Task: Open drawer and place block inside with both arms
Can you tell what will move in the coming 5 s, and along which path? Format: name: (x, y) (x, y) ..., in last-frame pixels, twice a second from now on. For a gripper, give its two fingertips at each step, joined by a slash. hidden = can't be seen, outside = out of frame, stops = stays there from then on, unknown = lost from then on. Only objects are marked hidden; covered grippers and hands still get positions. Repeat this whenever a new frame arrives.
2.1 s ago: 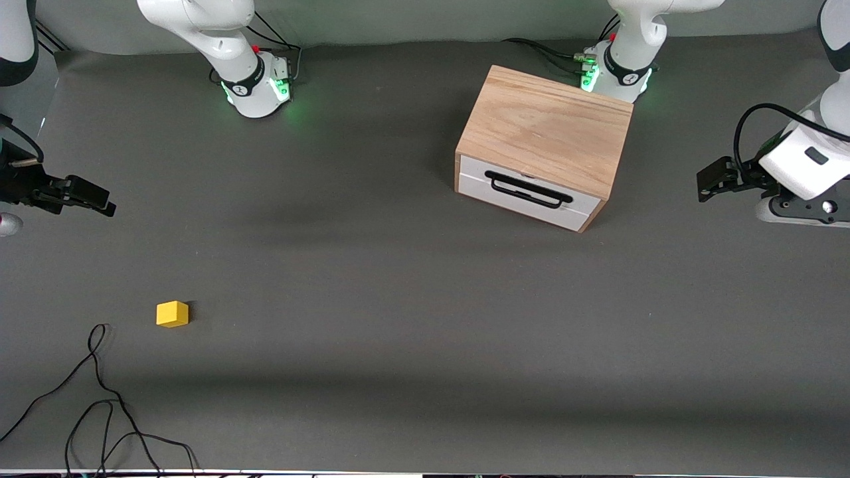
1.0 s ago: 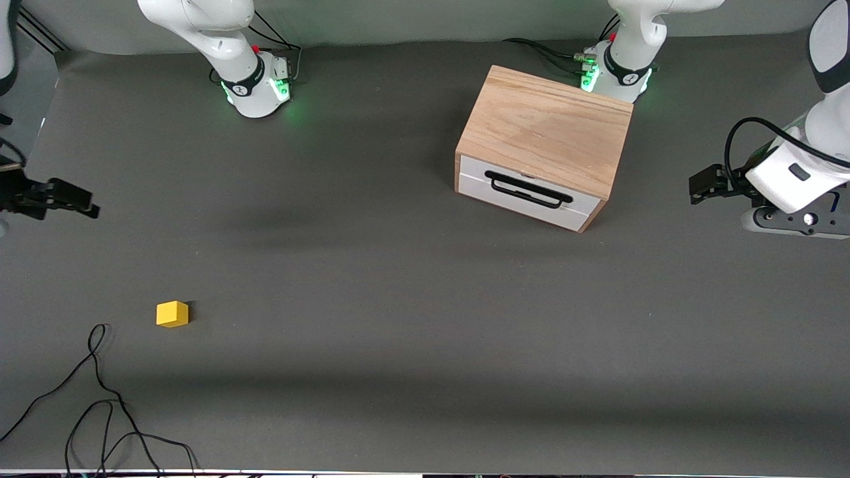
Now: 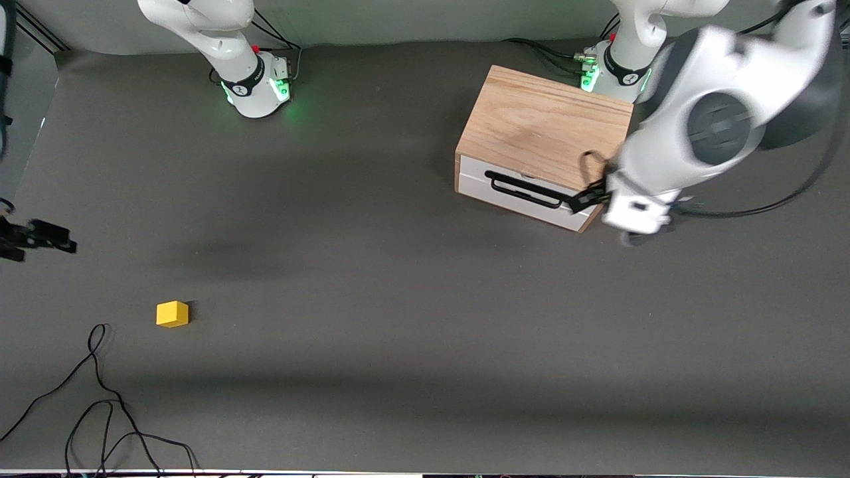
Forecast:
yellow block: (173, 313) (173, 313) (173, 313) (173, 313) (167, 312) (149, 307) (130, 271) (130, 230) (134, 216) (139, 214) (143, 211)
white-fronted wooden drawer: (533, 178) (533, 178) (533, 178) (533, 178) (531, 182) (526, 196) (521, 206) stops
robot's left gripper: (577, 203)/(619, 180) (525, 216)/(553, 183) (507, 223)/(526, 190) (511, 221)/(530, 189) (511, 230)/(528, 197) (506, 258)/(521, 224) (501, 282)/(515, 247) (505, 275)/(521, 238) (554, 232)/(580, 191) (649, 211)/(698, 187) (672, 214)/(729, 206)
robot's right gripper: (25, 256)/(73, 249) (91, 299)/(132, 291) (129, 315)/(166, 309) (157, 316)/(190, 311) (165, 316)/(187, 312) (150, 317)/(171, 313) (121, 273)/(145, 270) (115, 228)/(141, 229) (113, 213)/(140, 214) (110, 213)/(138, 214) (126, 212)/(153, 213)

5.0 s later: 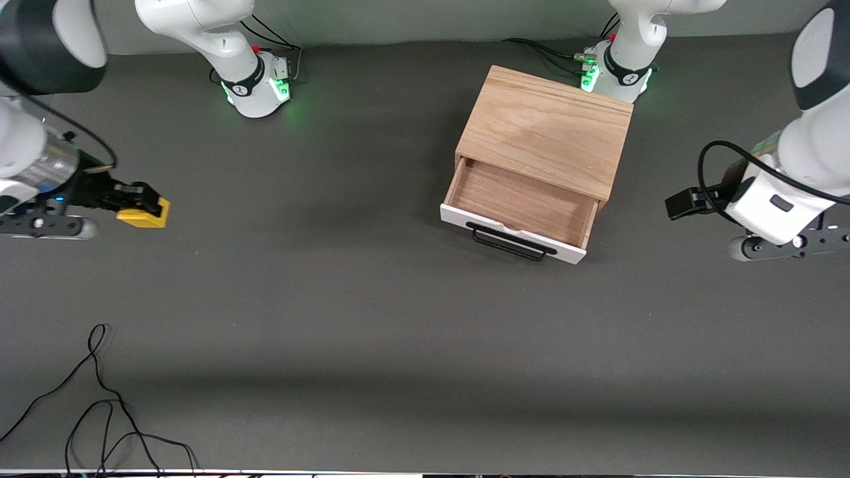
yellow block: (143, 211) (252, 199) (380, 183) (470, 182) (480, 185) (482, 193) (483, 200) stops
robot's left gripper: (674, 214)/(731, 207) (721, 217)/(779, 216) (722, 203)/(780, 203) (717, 203)/(775, 204) (715, 200)/(772, 200) (706, 198)/(762, 199) stops
robot's right gripper: (130, 211)/(158, 212) (234, 195)/(262, 197) (376, 176)/(402, 182) (459, 176)/(483, 184) (470, 176)/(492, 183) (473, 190)/(495, 197) (473, 196)/(494, 203) (468, 192)/(504, 204) (445, 175)/(486, 191) (291, 195)/(337, 209) (147, 198)/(196, 203)

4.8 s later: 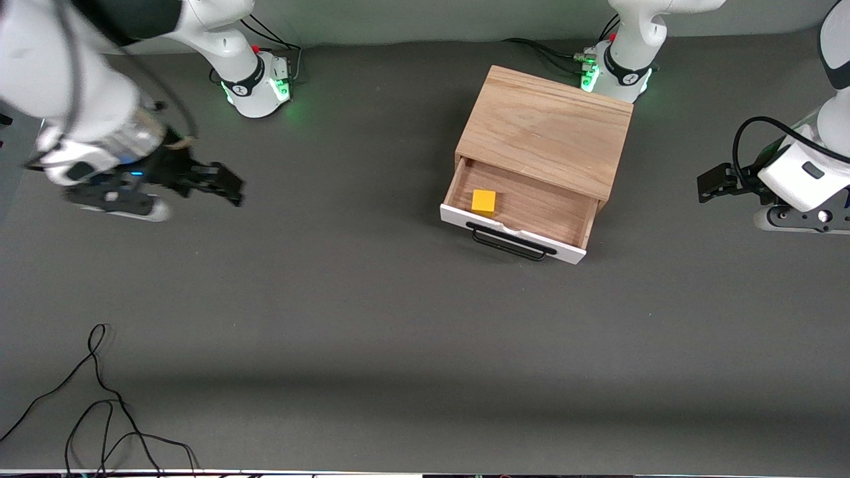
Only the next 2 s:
robot's right gripper: (190, 194)/(237, 202) (86, 205)/(135, 208) (71, 207)/(119, 210) stops

